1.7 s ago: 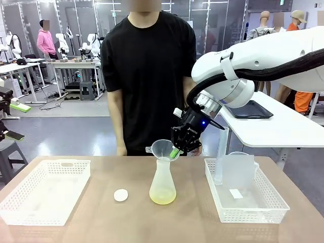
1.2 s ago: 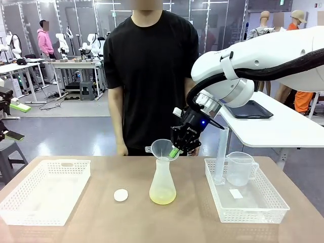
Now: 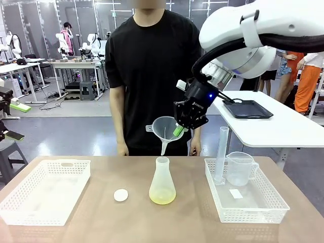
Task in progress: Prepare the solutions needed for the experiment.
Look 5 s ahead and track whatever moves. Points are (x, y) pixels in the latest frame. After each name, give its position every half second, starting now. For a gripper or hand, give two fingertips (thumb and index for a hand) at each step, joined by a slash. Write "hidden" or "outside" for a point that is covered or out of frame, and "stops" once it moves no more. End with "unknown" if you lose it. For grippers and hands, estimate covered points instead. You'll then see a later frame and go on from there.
clear plastic funnel: (166, 133) (184, 129) (202, 125) (219, 133) (235, 141) (245, 154) (245, 169) (245, 180) (242, 188) (238, 200) (237, 202)
conical flask with yellow liquid: (163, 183) (163, 183) (163, 183) (163, 183) (163, 183) (163, 183) (160, 180) (158, 173) (158, 159) (157, 152) (153, 150)
hand on the left: (128, 155)/(125, 160) (128, 155)/(125, 160) (128, 154)/(125, 159) (131, 149)/(130, 154) (135, 144)/(134, 149) (132, 148)/(131, 153) (141, 153)/(143, 163) (153, 151)/(158, 164) (152, 138)/(158, 149) (153, 133)/(159, 142) (141, 147)/(139, 160)
hand on the right: (190, 154)/(196, 157) (191, 155)/(196, 157) (191, 155)/(196, 158) (193, 155)/(199, 158) (196, 155)/(201, 158) (192, 154)/(198, 156) (183, 152)/(188, 155) (178, 152)/(182, 155) (173, 147)/(176, 152) (162, 137)/(163, 145) (158, 132)/(154, 143)
robot's right gripper: (177, 136)/(176, 135) (188, 124)/(187, 124) (217, 127)/(216, 126) (214, 128)/(213, 128) (235, 140)/(234, 139) (261, 157)/(260, 156) (255, 169)/(254, 168) (256, 178)/(255, 178) (260, 184)/(253, 180) (263, 185)/(251, 179) (263, 185)/(251, 178)

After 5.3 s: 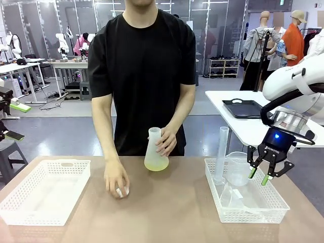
conical flask with yellow liquid: (156, 151) (152, 149) (150, 148) (149, 148) (150, 148) (149, 148) (145, 160) (144, 181) (144, 187) stops
white round cap: (122, 192) (149, 125) (147, 125) (146, 126) (147, 126) (146, 126) (143, 137) (142, 158) (143, 165) stops
hand on the left: (128, 187)/(125, 196) (148, 121)/(149, 128) (146, 120)/(147, 129) (145, 119)/(145, 130) (149, 118)/(146, 128) (148, 119)/(145, 128) (146, 134)/(142, 142) (149, 153)/(137, 161) (147, 157)/(133, 163) (138, 147)/(136, 150) (157, 149)/(156, 152)
hand on the right: (158, 133)/(156, 144) (156, 131)/(151, 144) (154, 130)/(149, 141) (152, 129)/(147, 139) (153, 128)/(148, 140) (152, 128)/(147, 140) (159, 130)/(155, 140) (178, 138)/(179, 144) (189, 147)/(191, 152) (184, 145)/(186, 149) (189, 142)/(191, 146)
robot's left gripper: (27, 111)/(22, 137) (27, 111)/(22, 137) (27, 111)/(22, 137) (27, 111)/(22, 137) (27, 111)/(22, 137) (27, 111)/(22, 137) (27, 111)/(22, 137) (27, 111)/(22, 137) (27, 111)/(22, 137) (32, 113)/(28, 138) (59, 107)/(63, 127)
robot's right gripper: (263, 185)/(251, 178) (259, 180)/(247, 173) (236, 160)/(225, 151) (225, 161)/(216, 150) (218, 147)/(214, 134) (220, 142)/(217, 124) (221, 150)/(216, 120) stops

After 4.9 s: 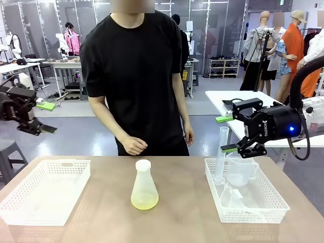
clear plastic funnel: (237, 202) (237, 202) (237, 202) (235, 193) hidden hidden hidden hidden hidden hidden hidden
white plastic basket: (245, 192) (245, 192) (245, 192) (245, 185) (238, 145) (237, 127) (239, 117) (240, 107) stops
clear graduated cylinder: (221, 156) (221, 156) (221, 156) (222, 150) (223, 120) (226, 108) (231, 101) (236, 94) stops
clear measuring jug: (240, 169) (240, 169) (240, 169) (241, 163) (239, 132) (240, 117) (243, 109) (246, 101) stops
hand on the left: (147, 145)/(145, 148) (197, 163)/(199, 168) (242, 188)/(250, 197) (248, 197)/(253, 205) (242, 149)/(243, 155) (241, 128)/(242, 133) (243, 116)/(245, 121) (245, 103)/(248, 108) (240, 105)/(243, 110) (235, 110)/(236, 115) (234, 114)/(235, 118)
hand on the right: (187, 142)/(189, 146) (198, 143)/(202, 148) (209, 146)/(213, 151) (215, 148)/(217, 153) (215, 122)/(219, 126) (221, 110)/(225, 113) (227, 102)/(232, 105) (234, 95)/(239, 98) (231, 96)/(236, 97) (225, 100)/(231, 99) outside
robot's left gripper: (53, 109)/(56, 130) (81, 113)/(85, 127) (88, 119)/(91, 131) (88, 119)/(91, 131) (98, 136)/(104, 139) (107, 147)/(112, 136) (106, 149)/(112, 138) (107, 148)/(113, 134) (108, 148)/(114, 131) (110, 154)/(117, 138) (113, 170)/(126, 156)

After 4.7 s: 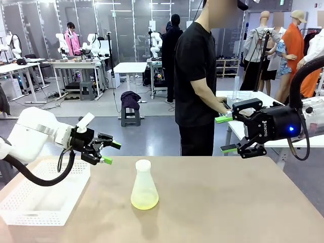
conical flask with yellow liquid: (144, 187) (144, 187) (144, 187) (144, 187) (144, 187) (144, 187) (144, 187) (144, 188) (143, 188) (138, 186) (127, 170)
white round cap: (143, 165) (143, 165) (143, 165) (143, 165) (143, 165) (143, 165) (143, 165) (143, 165) (141, 165) (141, 164) (128, 148)
hand on the left: (232, 112)/(233, 116) (236, 115)/(237, 120) (239, 118)/(240, 123) (242, 121)/(243, 125) stops
robot's left gripper: (112, 162)/(121, 147) (115, 173)/(128, 159) (126, 177)/(139, 162) (133, 180)/(146, 166) (137, 182)/(150, 169) (141, 182)/(155, 169) (142, 184)/(157, 172) (144, 185)/(158, 173) (148, 181)/(157, 173) (152, 178)/(155, 174) (142, 159)/(145, 156)

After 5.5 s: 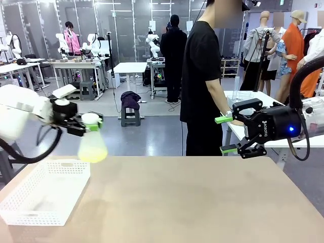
conical flask with yellow liquid: (92, 141) (54, 137) (43, 150) (48, 163) (54, 172) (57, 178) stops
white round cap: (90, 118) (49, 114) (35, 127) (40, 141) (48, 151) (53, 157) stops
robot's left gripper: (101, 129)/(104, 126) (60, 121)/(63, 118) (49, 135)/(52, 132) (58, 155)/(61, 152) (65, 165)/(68, 160) (61, 168)/(68, 159) (57, 171)/(66, 157) (57, 171)/(67, 157) (51, 172)/(62, 157) (30, 165)/(42, 149) (14, 151)/(29, 141)

